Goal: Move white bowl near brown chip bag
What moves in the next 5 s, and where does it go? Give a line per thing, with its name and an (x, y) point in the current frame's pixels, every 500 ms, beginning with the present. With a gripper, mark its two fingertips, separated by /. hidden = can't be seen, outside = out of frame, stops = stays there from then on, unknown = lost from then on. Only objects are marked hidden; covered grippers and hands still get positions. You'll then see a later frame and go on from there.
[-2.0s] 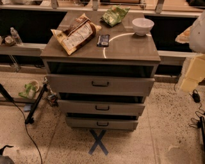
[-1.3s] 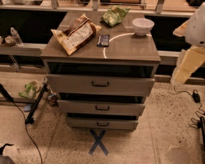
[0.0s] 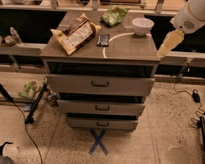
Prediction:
robot gripper: (160, 56)/(171, 21) (157, 47)/(168, 18) (154, 42)/(165, 16) (150, 38)/(162, 14) (147, 34)/(158, 12) (141, 32)/(152, 12) (136, 29)/(147, 12) (131, 28)/(140, 12) (126, 29)/(134, 14) (125, 32)/(133, 16) (124, 34)/(132, 18)

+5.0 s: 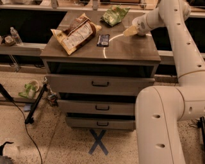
white bowl: (143, 26) (137, 27) (133, 27) (127, 25) (119, 24) (115, 23) (111, 24) (105, 27) (100, 30) (97, 30) (95, 30)
robot gripper: (124, 34)/(132, 18) (127, 31)/(132, 21) (126, 29)/(130, 21) (121, 27)/(126, 19) (114, 26)/(119, 17) (110, 25)/(115, 16) (105, 26)/(111, 17) (100, 29)/(105, 20) (95, 32)/(99, 23) (91, 37)/(95, 23) (88, 42)/(91, 22)

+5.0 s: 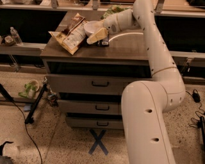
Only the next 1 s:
robot gripper: (88, 42)/(91, 22) (96, 36)/(99, 17) (104, 31)/(108, 11)

